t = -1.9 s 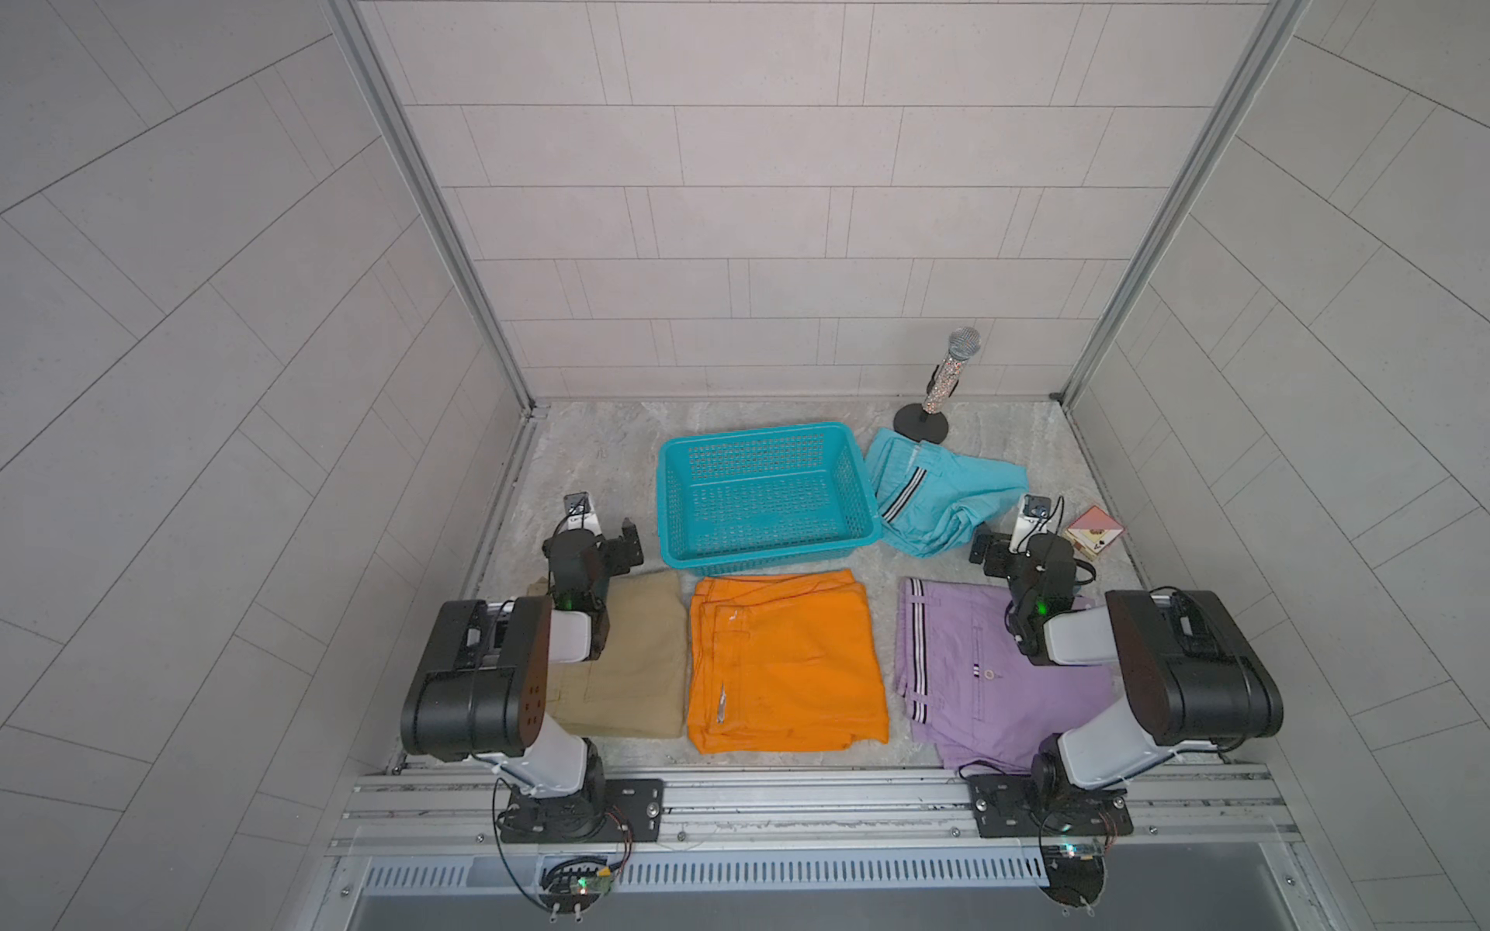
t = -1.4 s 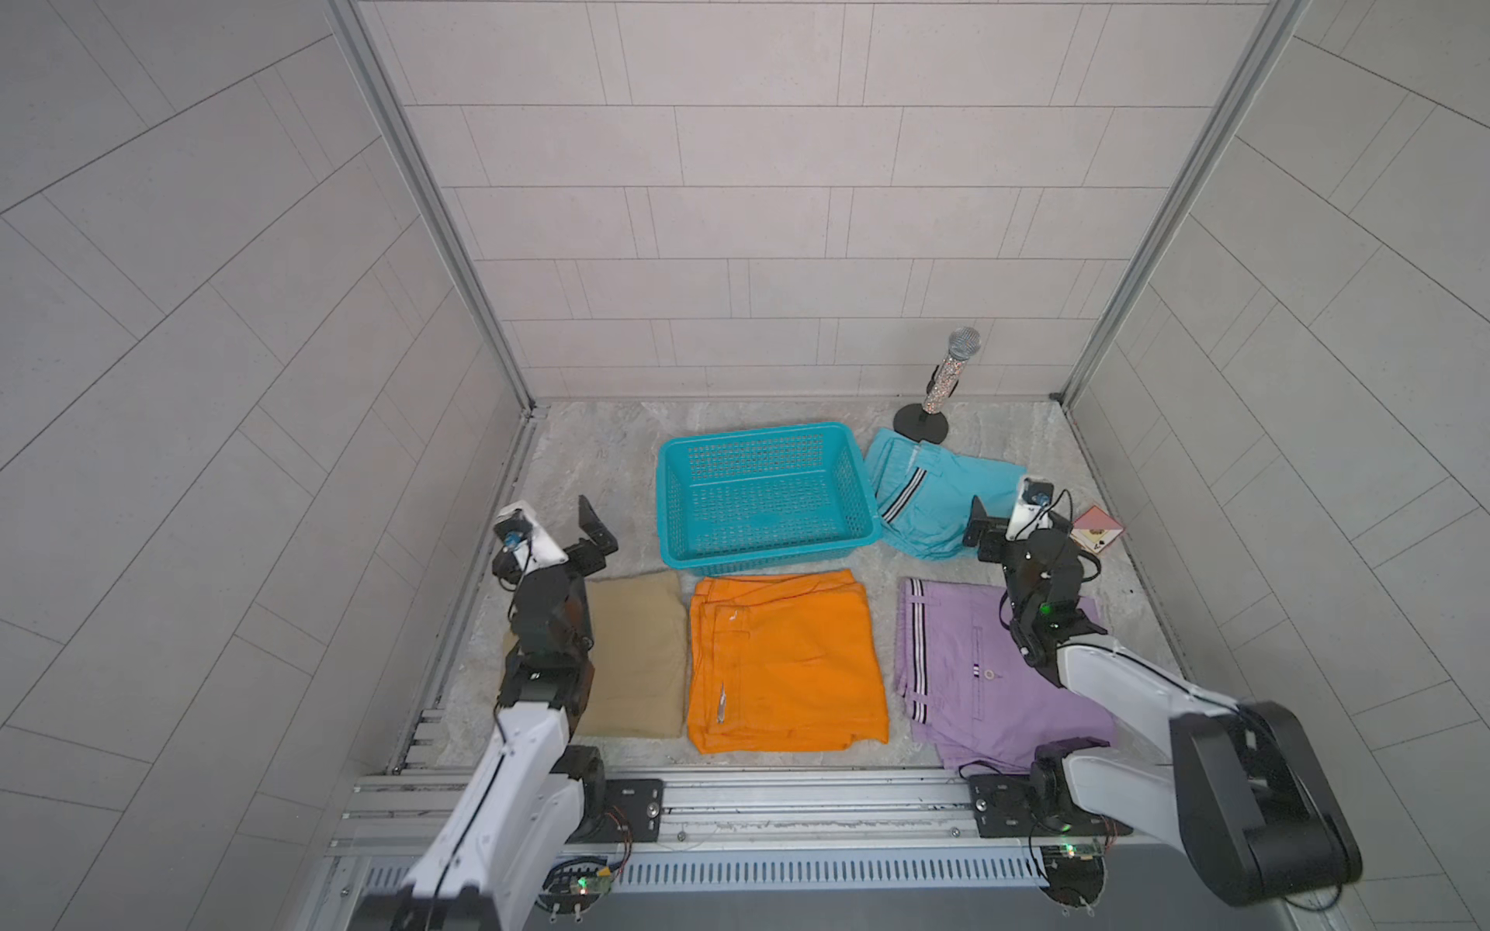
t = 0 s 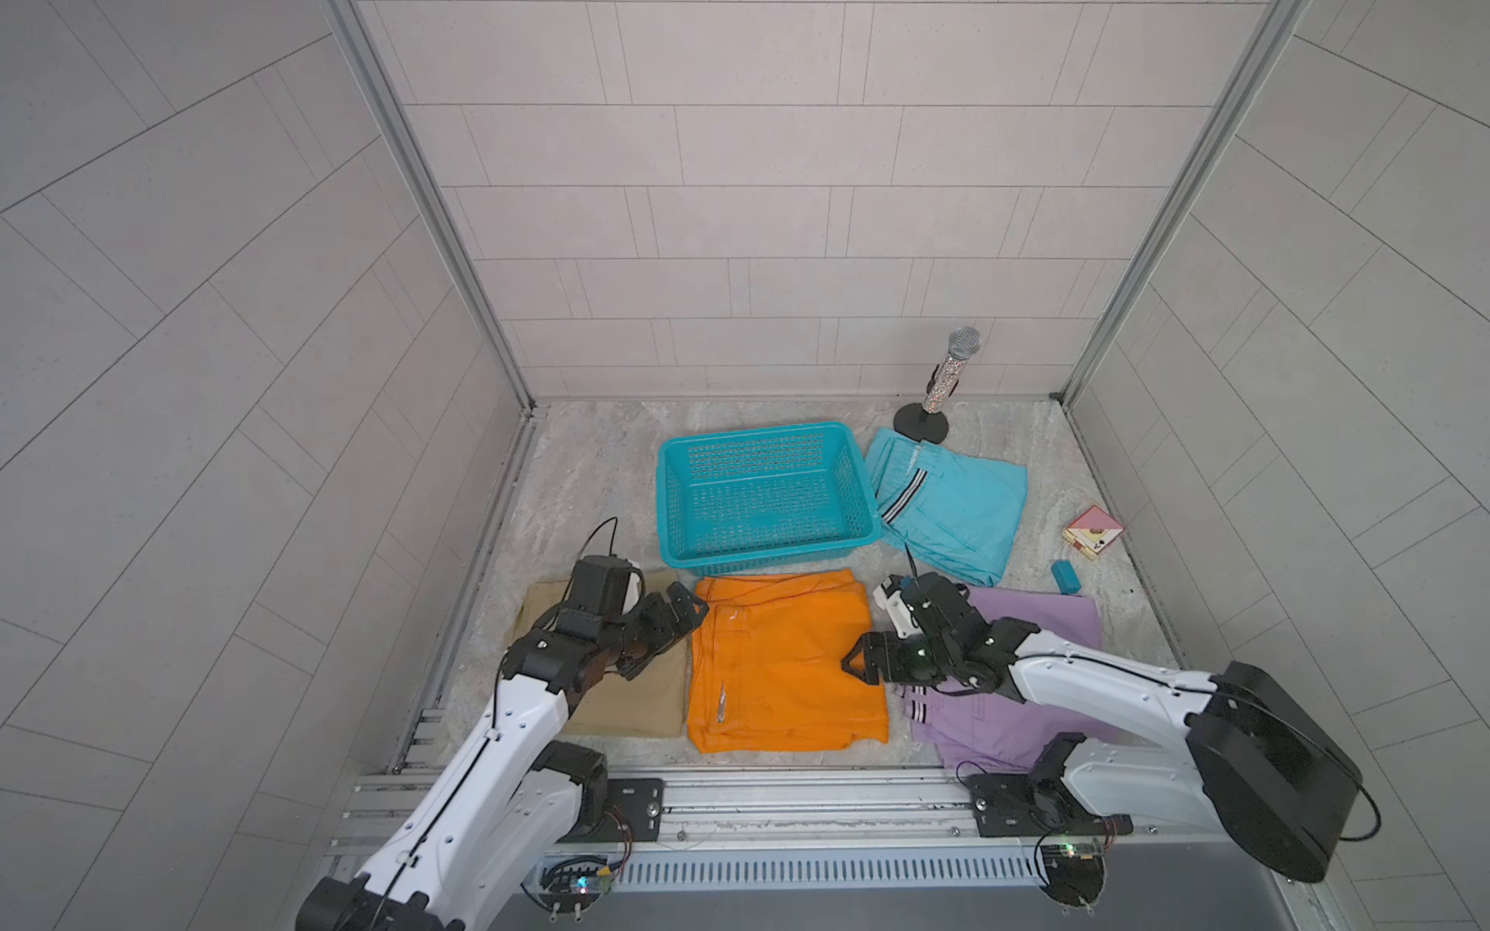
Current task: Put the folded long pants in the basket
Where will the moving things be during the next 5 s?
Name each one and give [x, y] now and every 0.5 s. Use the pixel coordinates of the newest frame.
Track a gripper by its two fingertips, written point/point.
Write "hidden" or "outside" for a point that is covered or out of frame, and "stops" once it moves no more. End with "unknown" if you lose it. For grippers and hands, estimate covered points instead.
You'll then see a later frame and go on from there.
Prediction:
orange folded pants: [787, 663] [798, 662] [810, 661] [805, 663] [805, 600] [774, 513] [763, 495] stops
left gripper: [678, 584]/[705, 610] [707, 600]/[730, 625] [736, 617]/[754, 640] [745, 647]/[750, 654] [740, 580]/[745, 587] [720, 492]/[724, 499] [713, 474]/[715, 481] [716, 480]/[719, 487] [719, 485]/[721, 492] [703, 458]/[721, 487] [699, 438]/[716, 474]
right gripper: [843, 666]/[866, 638] [860, 666]/[875, 646] [878, 666]/[885, 654] [875, 663]/[880, 656] [882, 596]/[885, 589] [836, 502]/[838, 495] [813, 481]/[815, 474] [813, 487]/[816, 479] [818, 492]/[821, 483] [817, 504]/[816, 474] [806, 474]/[809, 442]

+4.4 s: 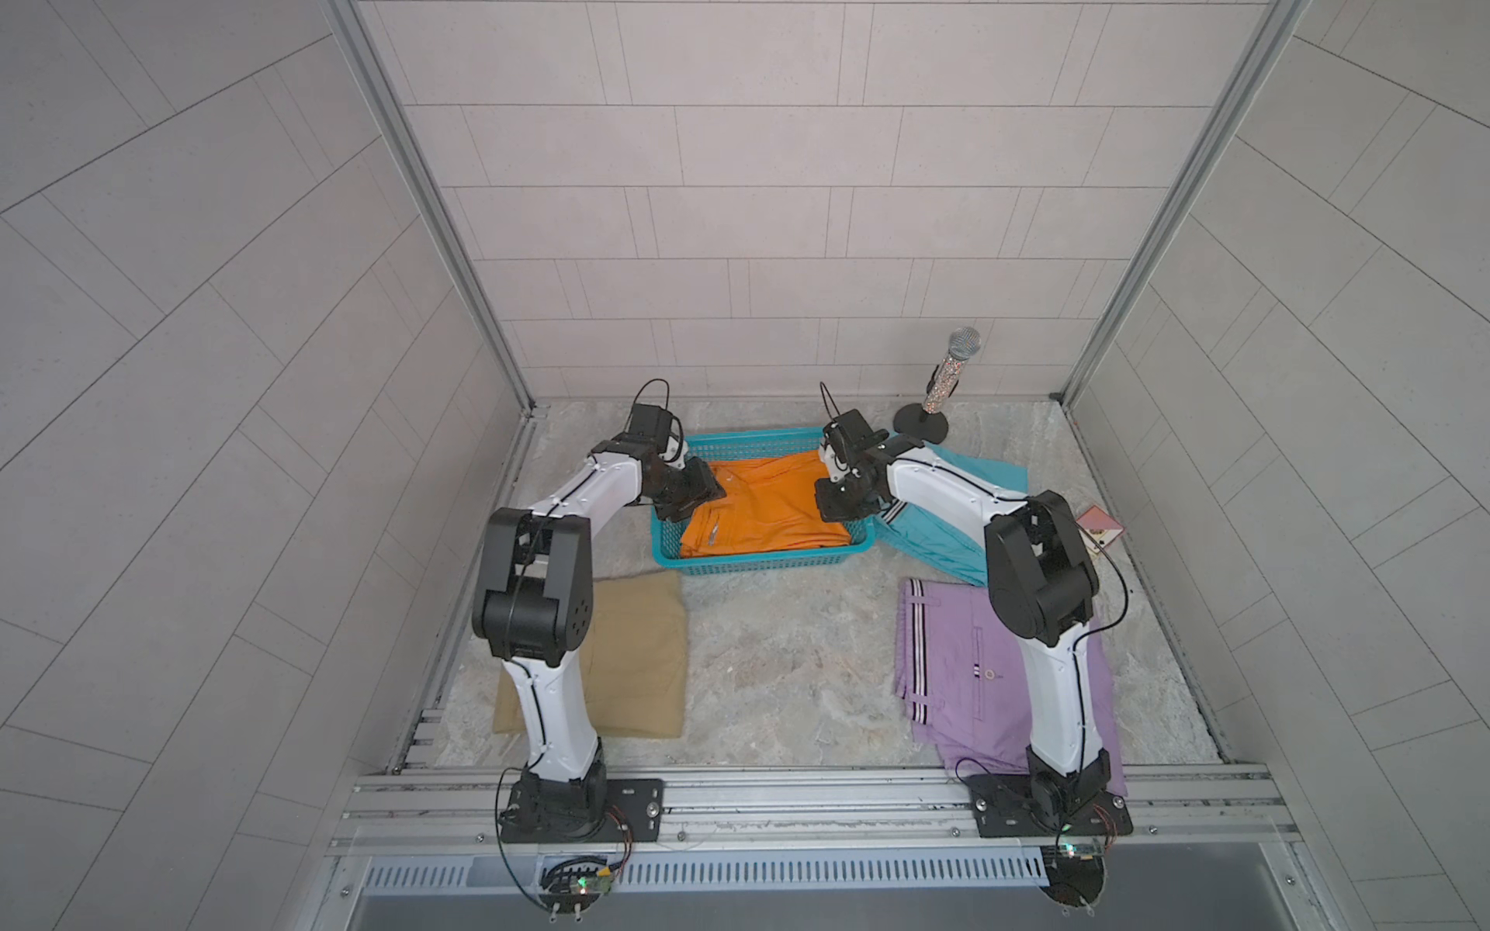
khaki folded pants: [596, 656] [596, 656] [596, 656] [596, 656] [596, 656] [656, 664] [722, 668] [795, 657] [791, 649] [791, 649] [780, 645]
left gripper: [705, 465]/[724, 493] [694, 428]/[710, 463] [722, 479]/[740, 517] [651, 489]/[681, 520] [580, 498]/[622, 524] [600, 542]/[635, 574] [631, 583]/[657, 620] [692, 603]/[711, 639] [713, 596]/[734, 624] stops
right gripper: [819, 514]/[817, 484] [808, 463]/[812, 431] [798, 519]/[794, 486] [746, 598]/[752, 569] [694, 677]/[710, 652] [742, 681]/[750, 666] [798, 683]/[800, 676] [866, 676]/[868, 669] [857, 673]/[859, 666] [857, 673]/[859, 666] [845, 670]/[847, 663]

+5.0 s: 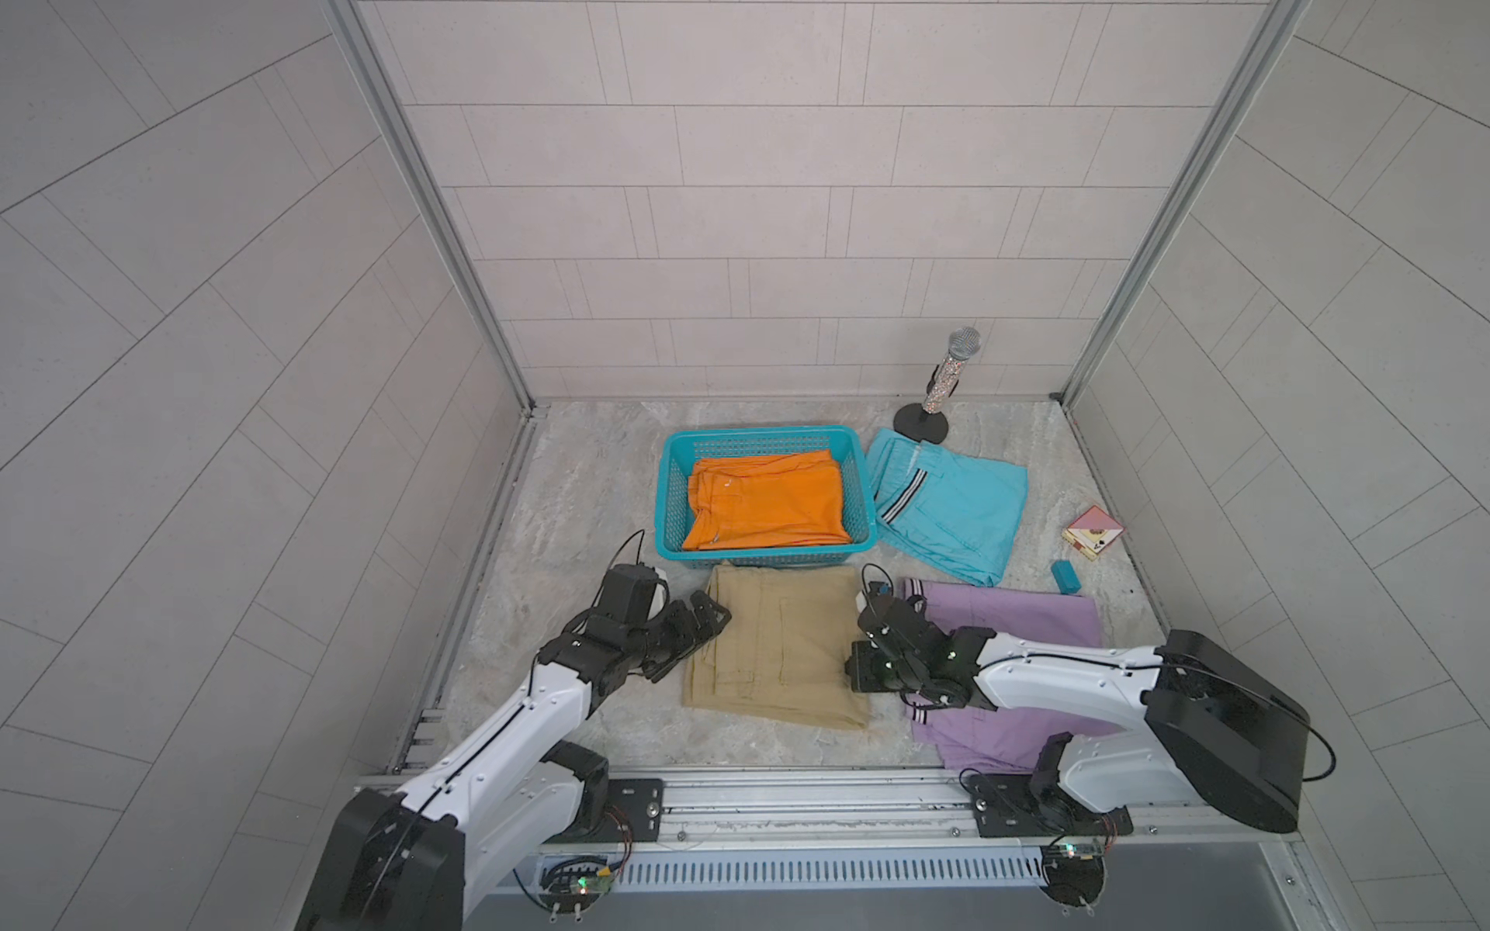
khaki folded pants: [780, 645] [778, 645] [770, 625] [789, 534] [775, 501] [771, 479] [768, 482] [768, 498] stops
left gripper: [705, 591]/[729, 617] [717, 619]/[724, 626] [707, 594]/[712, 601] [717, 507]/[721, 514] [714, 479]/[717, 486] [709, 459]/[713, 465] [712, 463]/[717, 470] [710, 489]/[715, 498] [687, 435]/[701, 465] [715, 497]/[720, 536] [713, 412]/[724, 445]
right gripper: [845, 670]/[847, 663] [843, 670]/[845, 663] [841, 651]/[843, 644] [868, 550]/[871, 543] [840, 494]/[842, 487] [833, 472]/[835, 465] [827, 482]/[829, 475] [829, 507]/[831, 498] [819, 489]/[819, 454] [805, 544]/[801, 511] [796, 474]/[795, 439]

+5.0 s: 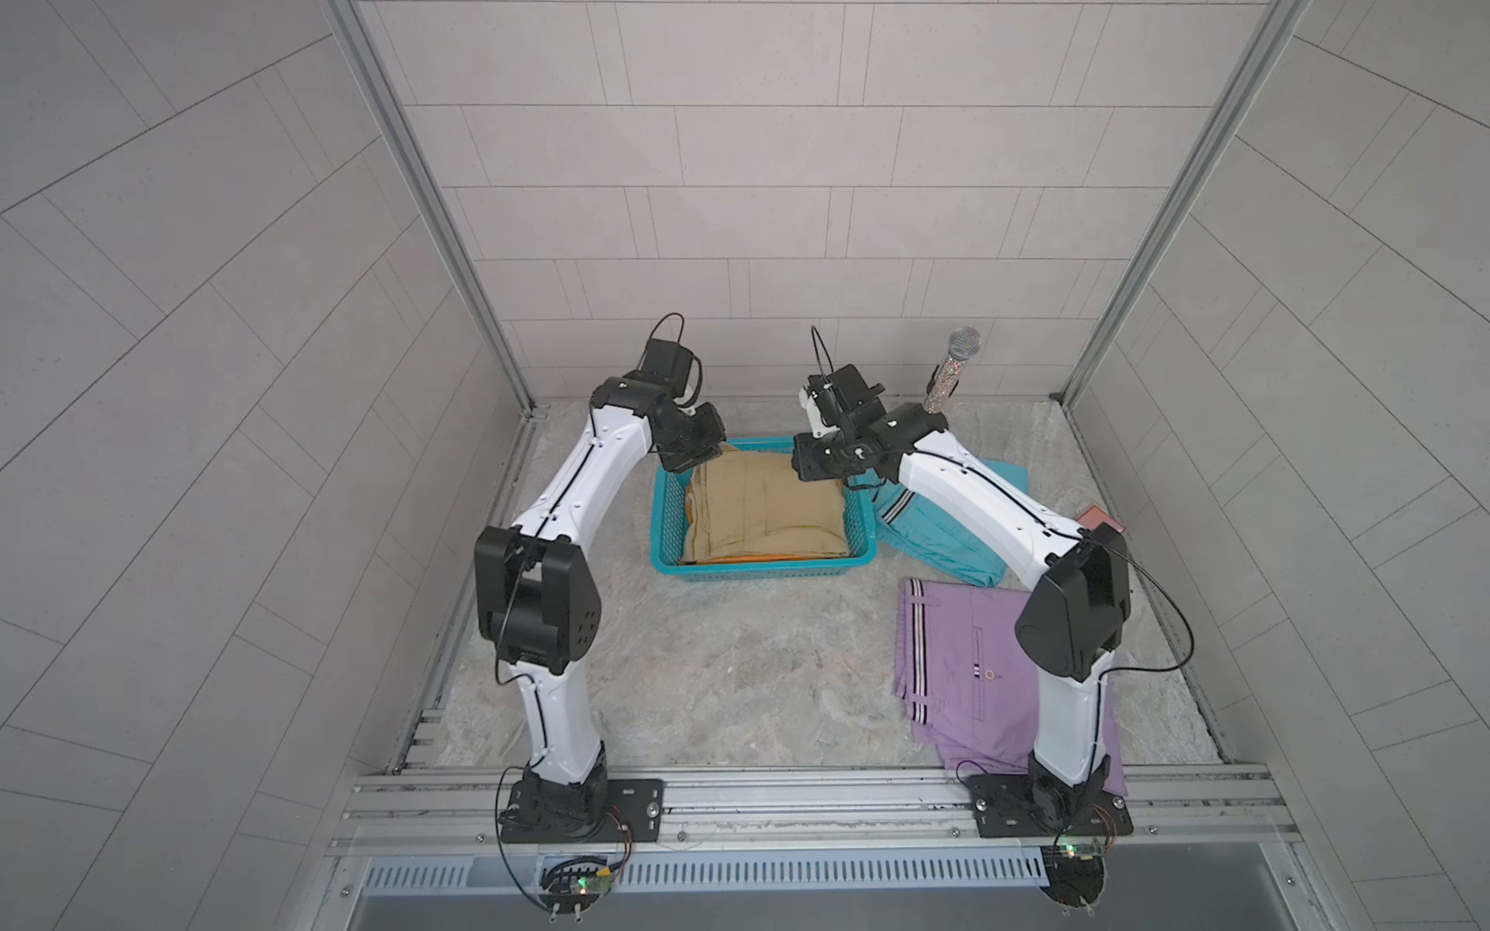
purple folded pants: [1006, 677] [1006, 677] [1006, 677] [1006, 677] [1008, 677] [996, 677] [868, 677] [845, 673] [832, 671] [836, 673] [827, 640]
left gripper: [712, 410]/[724, 442] [726, 442]/[731, 482] [789, 503]/[808, 540] [885, 614]/[894, 659] [938, 633]/[947, 670] [910, 667]/[912, 674] [784, 669]/[788, 679] [767, 648]/[780, 673] [764, 643]/[778, 670] [783, 662]/[786, 670] [768, 630]/[770, 637]
right gripper: [796, 472]/[796, 438] [789, 491]/[785, 461] [866, 461]/[892, 445] [996, 577]/[978, 517] [987, 587]/[968, 535] [981, 600]/[962, 551] [944, 629]/[933, 589] [894, 633]/[907, 604] [867, 640]/[888, 621] [875, 651]/[881, 643] [867, 614]/[869, 607]

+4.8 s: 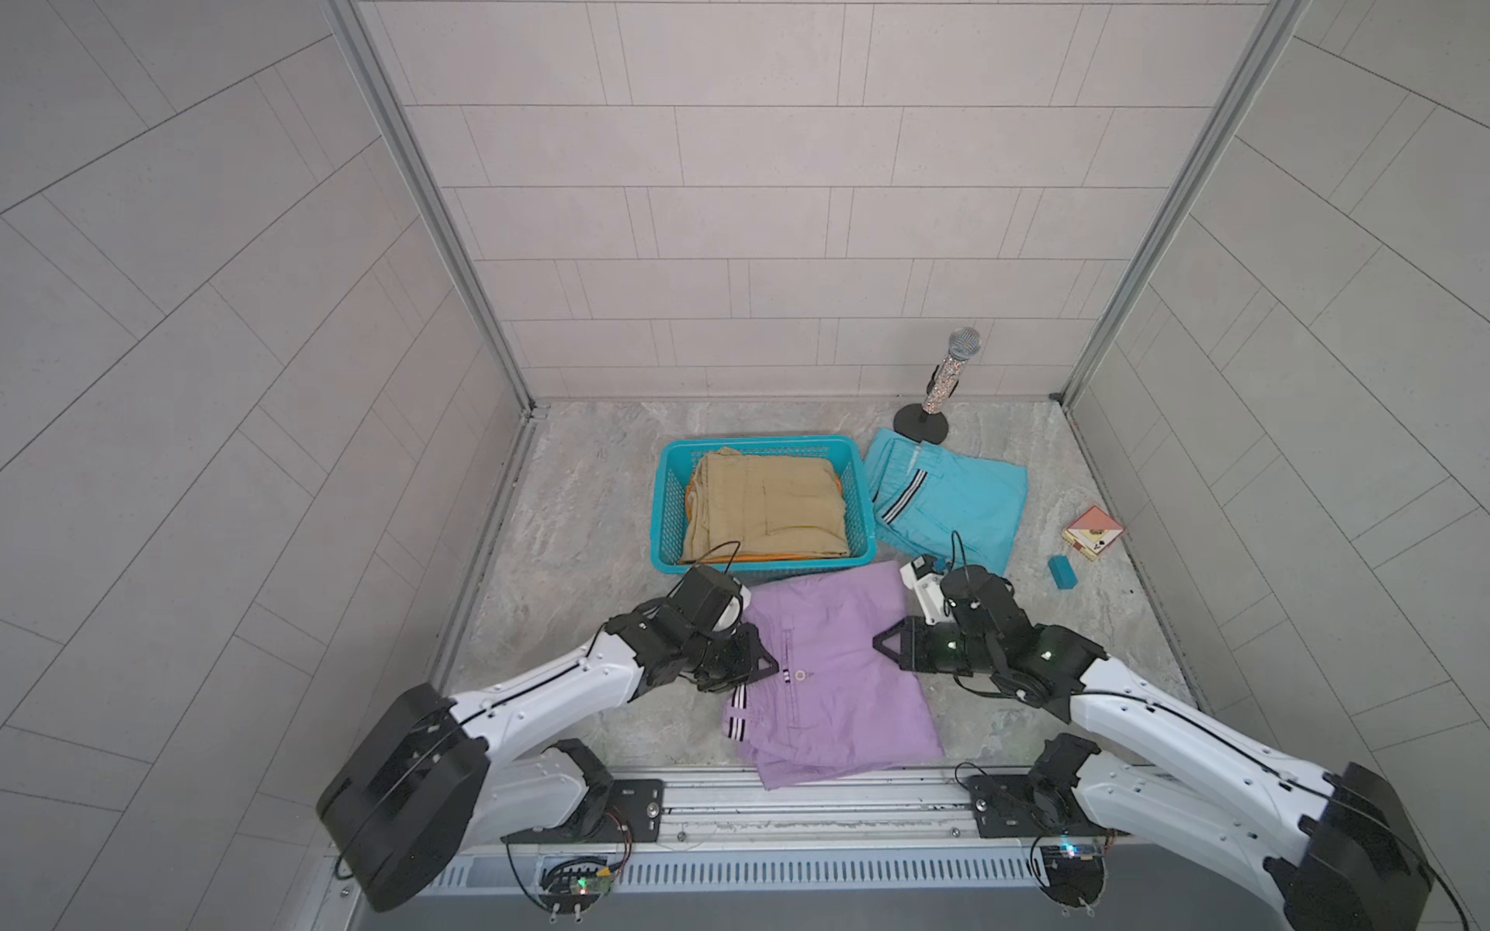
purple folded pants: [836, 673] [808, 575] [782, 510] [766, 500] stops
left gripper: [775, 663]/[778, 670] [752, 562]/[754, 568] [733, 489]/[735, 497] [725, 477]/[728, 486] [725, 480]/[728, 490] [701, 472]/[713, 493] [683, 478]/[704, 513] [696, 468]/[721, 503] [703, 428]/[728, 463] [721, 433]/[741, 467] [710, 461]/[735, 493]
right gripper: [873, 645]/[875, 638] [854, 553]/[856, 546] [829, 493]/[831, 486] [808, 487]/[810, 480] [805, 492]/[808, 485] [820, 503]/[815, 484] [826, 529]/[819, 497] [819, 538]/[818, 505] [808, 498]/[805, 464] [791, 491]/[788, 458] [864, 506]/[860, 469]

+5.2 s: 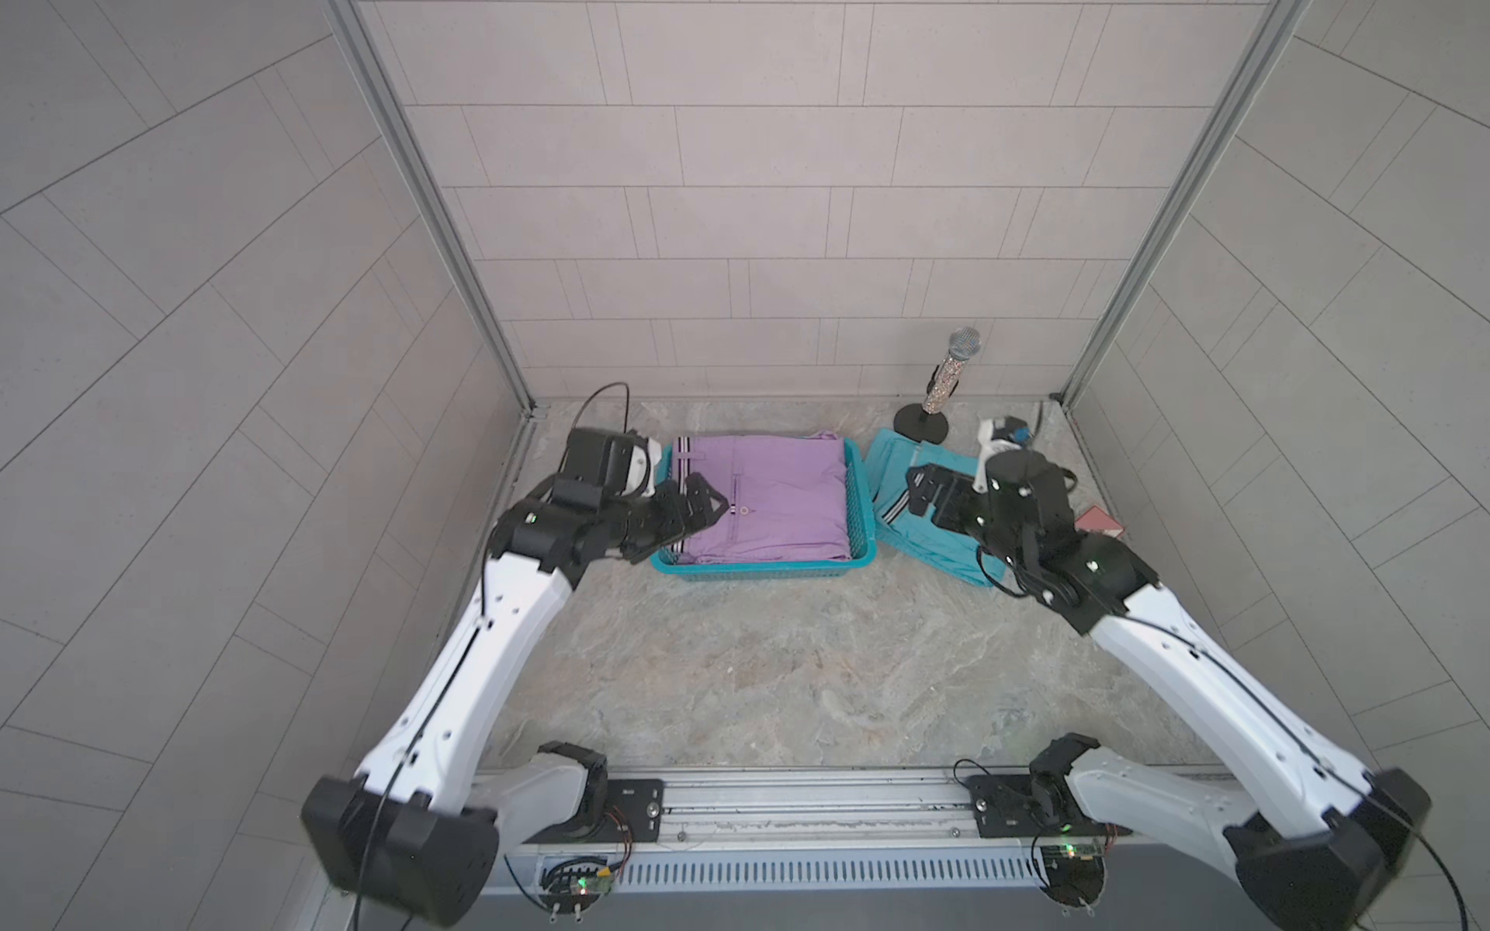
turquoise folded pants: [947, 503] [947, 503] [949, 518] [952, 545] [936, 588] [920, 621] [894, 652] [887, 659] [877, 662] [850, 671] [824, 679]
left gripper: [699, 477]/[729, 507] [687, 559]/[715, 591] [705, 570]/[732, 603] [731, 589]/[757, 624] [770, 579]/[793, 615] [780, 549]/[801, 580] [788, 580]/[811, 612] [808, 606]/[824, 627] [806, 633]/[811, 641] [784, 639]/[788, 648] [763, 646]/[766, 654]
right gripper: [913, 510]/[908, 470] [954, 566]/[983, 540] [966, 580]/[988, 558] [985, 603]/[996, 589] [978, 650]/[987, 639] [973, 694]/[980, 684] [939, 735]/[944, 726] [923, 743]/[928, 734] [911, 737]/[916, 728] [897, 717]/[901, 708] [882, 696]/[887, 689]

